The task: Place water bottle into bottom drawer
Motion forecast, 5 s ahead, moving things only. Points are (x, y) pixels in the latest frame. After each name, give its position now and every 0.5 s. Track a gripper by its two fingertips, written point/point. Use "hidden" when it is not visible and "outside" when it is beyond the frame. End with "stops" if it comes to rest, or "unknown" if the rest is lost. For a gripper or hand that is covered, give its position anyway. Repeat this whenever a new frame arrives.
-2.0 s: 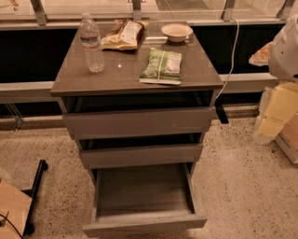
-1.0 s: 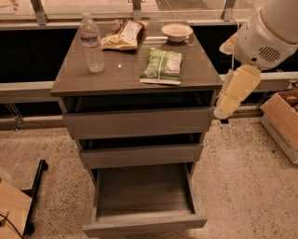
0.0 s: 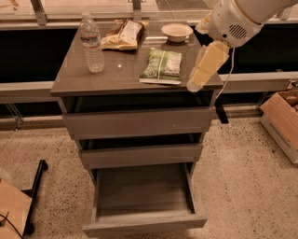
robot gripper with yellow fingers: (192, 88)/(197, 28) (175, 89)/(186, 32) (151, 81)/(166, 32) (133, 74)/(151, 30) (126, 70)/(144, 27) (119, 71)/(141, 31) (102, 71)/(129, 33) (93, 66)/(117, 31) (84, 61)/(106, 28) (79, 55)/(98, 27) (84, 49)/(98, 28)

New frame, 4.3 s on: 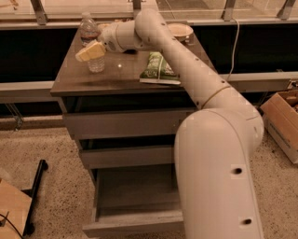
clear plastic water bottle: (92, 44) (95, 43) (98, 41) (100, 38) (103, 41) (105, 51) (113, 70) (123, 92) (132, 114) (142, 129) (143, 134)
robot gripper with yellow fingers: (78, 57)/(98, 27) (82, 51)/(98, 27) (86, 45)/(97, 28) (89, 40)/(97, 28) (91, 46)/(100, 30) (95, 59)/(103, 40) (102, 78)/(110, 56) (112, 100)/(120, 78) (121, 119)/(129, 101) (131, 131)/(139, 117) (133, 136)/(141, 123)

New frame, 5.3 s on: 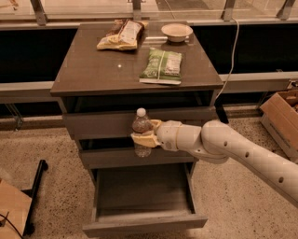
clear plastic water bottle: (142, 134) (141, 143) (140, 153) (145, 163) (146, 165) (147, 167) (150, 168) (153, 168) (149, 170) (144, 173) (139, 179)
robot gripper with yellow fingers: (132, 136)/(140, 123) (132, 146)/(139, 132) (132, 156)/(139, 141) (136, 166)/(143, 151) (138, 169)/(144, 154) (140, 171)/(144, 156) (143, 172)/(147, 157) (146, 172)/(150, 157) (142, 174)/(147, 159) (138, 178)/(142, 163) (133, 184)/(137, 169)

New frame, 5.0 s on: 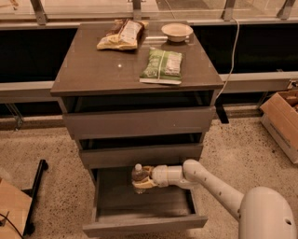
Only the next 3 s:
clear plastic water bottle: (139, 179) (135, 186) (133, 192) (132, 196) (132, 200) (131, 198) (125, 194)
robot gripper with yellow fingers: (133, 184)/(137, 169) (129, 190)/(134, 176) (126, 195)/(132, 182) (125, 199)/(130, 186) (126, 202)/(131, 190) (126, 203)/(132, 188) (125, 212)/(135, 183)

